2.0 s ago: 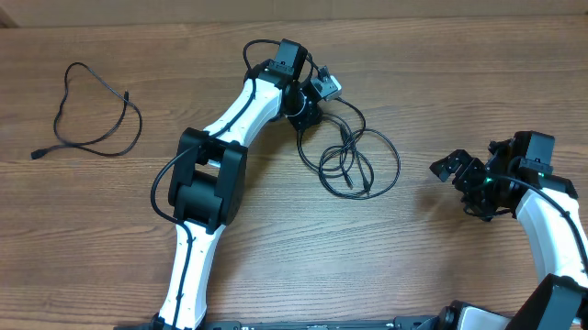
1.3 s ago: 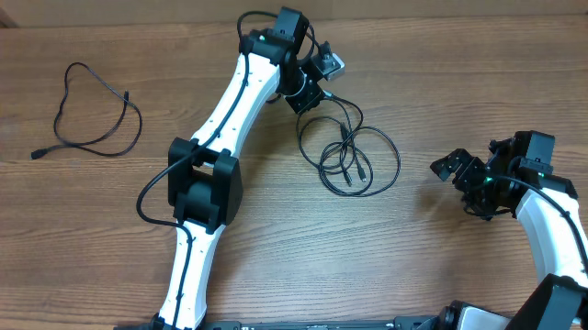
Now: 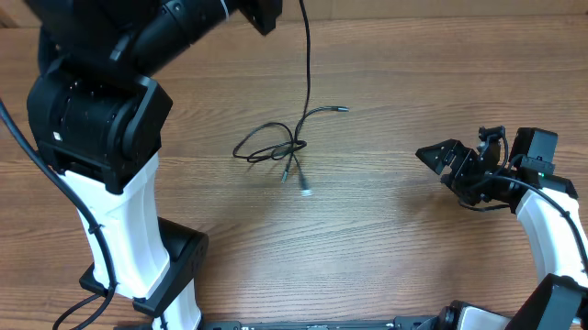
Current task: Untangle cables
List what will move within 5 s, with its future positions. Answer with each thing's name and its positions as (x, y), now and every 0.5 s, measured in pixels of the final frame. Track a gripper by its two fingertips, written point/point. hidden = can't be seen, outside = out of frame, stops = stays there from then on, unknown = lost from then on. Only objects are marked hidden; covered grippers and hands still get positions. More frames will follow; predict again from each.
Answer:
long black USB cable: (304, 87) (315, 74) (321, 64) (283, 56) (166, 58) (76, 80) (115, 92) (154, 104) (164, 120) stops
coiled black cable with silver plugs: (285, 143) (285, 144) (288, 155) (292, 171) stops
robot's left gripper: outside outside outside outside outside outside (0, 37)/(0, 37) (137, 12)/(137, 12) (131, 60)/(167, 43) (192, 61)/(227, 59) (269, 111)/(299, 128)
robot's right gripper: (418, 154)/(440, 176) (371, 143)/(383, 146) (324, 158)/(346, 157) (313, 170)/(342, 169) (317, 170)/(349, 170) (318, 170)/(350, 170) (318, 170)/(350, 170) (319, 173)/(351, 174) (320, 177)/(353, 179) (378, 145)/(406, 164) (396, 144)/(422, 166)

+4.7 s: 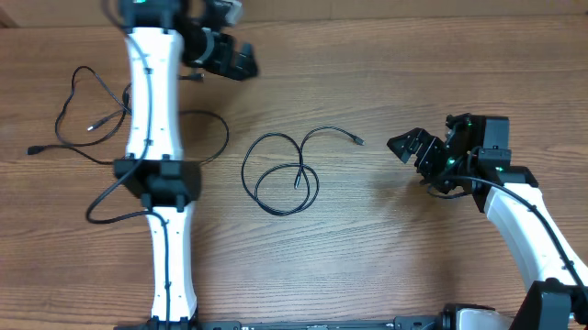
coiled black cable with silver plugs: (292, 171) (292, 171) (293, 170) (298, 163) (287, 144) (274, 126) (277, 126) (280, 125) (263, 112) (242, 95) (230, 85)
robot's left gripper: (223, 65)/(258, 72) (270, 136)/(295, 153) (269, 142)/(287, 166) (276, 104)/(296, 136) (199, 91)/(232, 101) (151, 93)/(191, 93) (239, 65)/(267, 93) (270, 91)/(282, 124) (266, 79)/(282, 112) (165, 86)/(203, 100) (181, 50)/(226, 56)
robot's right gripper: (390, 145)/(416, 166) (396, 143)/(422, 165) (397, 139)/(423, 161) (397, 139)/(423, 161) (397, 140)/(423, 162) (397, 140)/(423, 162) (398, 136)/(424, 157) (398, 133)/(424, 154) (398, 133)/(424, 154) (396, 133)/(421, 154) (434, 109)/(473, 130)

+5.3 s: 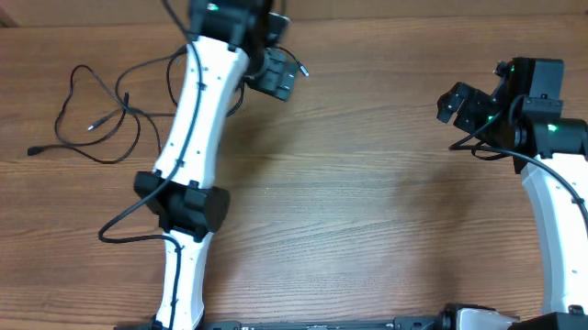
robot's left gripper: (238, 76)/(283, 90) (252, 79)/(296, 96) (256, 70)/(300, 86) (254, 58)/(302, 76) (206, 124)/(262, 148) (182, 180)/(232, 191) (176, 192)/(223, 196) stops
robot's right gripper: (441, 103)/(483, 125) (442, 104)/(483, 125) (442, 104)/(483, 124) (442, 104)/(484, 125) (442, 104)/(484, 124) (442, 104)/(484, 124) (442, 104)/(484, 124) (442, 104)/(484, 124) (457, 88)/(502, 109) (465, 112)/(514, 119) (441, 172)/(487, 176)

